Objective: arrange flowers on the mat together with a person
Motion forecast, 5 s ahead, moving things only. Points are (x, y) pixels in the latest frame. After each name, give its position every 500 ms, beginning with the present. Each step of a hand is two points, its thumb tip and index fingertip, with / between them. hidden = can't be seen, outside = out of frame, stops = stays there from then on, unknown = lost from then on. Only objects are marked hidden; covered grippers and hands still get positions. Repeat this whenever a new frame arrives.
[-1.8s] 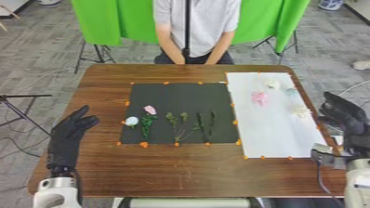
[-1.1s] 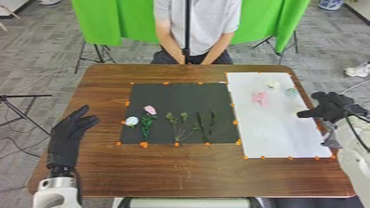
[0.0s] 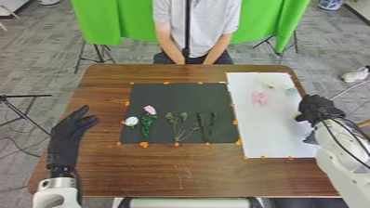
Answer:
cream flower: (301, 113) (275, 82) (216, 76) (177, 90) (172, 100) (172, 104) (171, 108) stops
left robot hand: (98, 120)/(88, 107) (98, 120)/(87, 107) (100, 119)/(89, 107) (102, 119)/(91, 106) (102, 119)/(92, 106) (103, 119)/(93, 106) (103, 119)/(93, 106) (104, 119)/(94, 106) (107, 118)/(97, 105) (110, 117)/(101, 104) (112, 116)/(103, 103)
right robot hand: (295, 119)/(299, 110) (272, 85)/(277, 76) (215, 79)/(216, 69) (177, 93)/(175, 83) (174, 101)/(171, 92) (175, 103)/(171, 94) (186, 96)/(180, 86) (235, 48)/(227, 32) (256, 60)/(253, 45) (269, 88)/(274, 75) (277, 104)/(286, 93)
human hand on the left: (187, 62)/(186, 68) (187, 62)/(186, 68) (187, 62)/(186, 68) (187, 62)/(186, 68) (187, 62)/(186, 68) (187, 62)/(186, 68) (187, 62)/(186, 68) (187, 62)/(186, 68) (194, 60)/(193, 66) (202, 58)/(201, 64) (233, 67)/(231, 74)

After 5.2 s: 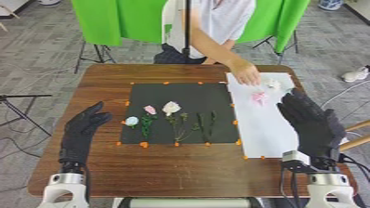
pink five-petal flower: (260, 98) (228, 107) (196, 116) (189, 118) stops
right robot hand: (277, 105)/(285, 94) (276, 105)/(282, 95) (274, 105)/(279, 96) (273, 105)/(279, 96) (273, 105)/(279, 96) (276, 100)/(285, 90) (280, 94)/(292, 82) (283, 90)/(297, 77) (283, 94)/(292, 82) (283, 97)/(287, 88) (281, 96)/(283, 87)
human hand on the left: (258, 79)/(255, 85) (230, 93)/(225, 98) (201, 107)/(196, 111) (196, 90)/(192, 94) (196, 65)/(194, 70) (194, 61)/(192, 66) (190, 62)/(189, 67) (187, 62)/(186, 68) stops

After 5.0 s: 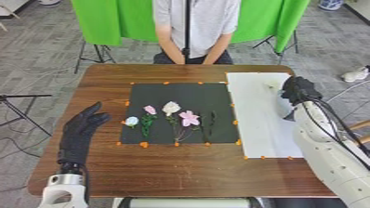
pale blue-green flower: (285, 93) (277, 61) (212, 89) (206, 100) (205, 108) (206, 112) (208, 112) (210, 109) stops
right robot hand: (281, 96)/(283, 87) (273, 64)/(276, 54) (212, 92)/(212, 83) (207, 103)/(206, 93) (207, 111)/(207, 101) (208, 114)/(208, 104) (210, 110)/(209, 98) (231, 82)/(232, 70) (303, 39)/(310, 19) (292, 104)/(302, 95) (289, 98)/(297, 90)
human hand on the left: (187, 62)/(186, 68) (187, 62)/(186, 68) (187, 62)/(186, 68) (187, 62)/(186, 68) (187, 62)/(186, 68) (187, 62)/(186, 68) (187, 62)/(186, 68) (187, 62)/(186, 68) (187, 62)/(186, 68) (193, 64)/(192, 70) (225, 75)/(222, 80)

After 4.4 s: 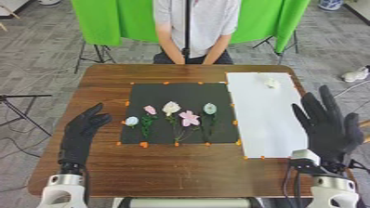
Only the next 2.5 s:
white ruffled flower: (272, 84) (271, 87) (270, 91) (236, 114) (227, 121) (227, 121)
right robot hand: (293, 105)/(303, 96) (290, 99)/(298, 91) (286, 94)/(294, 86) (290, 83)/(298, 76) (290, 86)/(297, 79) (270, 97)/(275, 90)
human hand on the left: (187, 62)/(186, 68) (219, 73)/(216, 78) (251, 83)/(245, 88) (234, 110)/(229, 113) (231, 106)/(219, 112) (216, 48)/(210, 55)

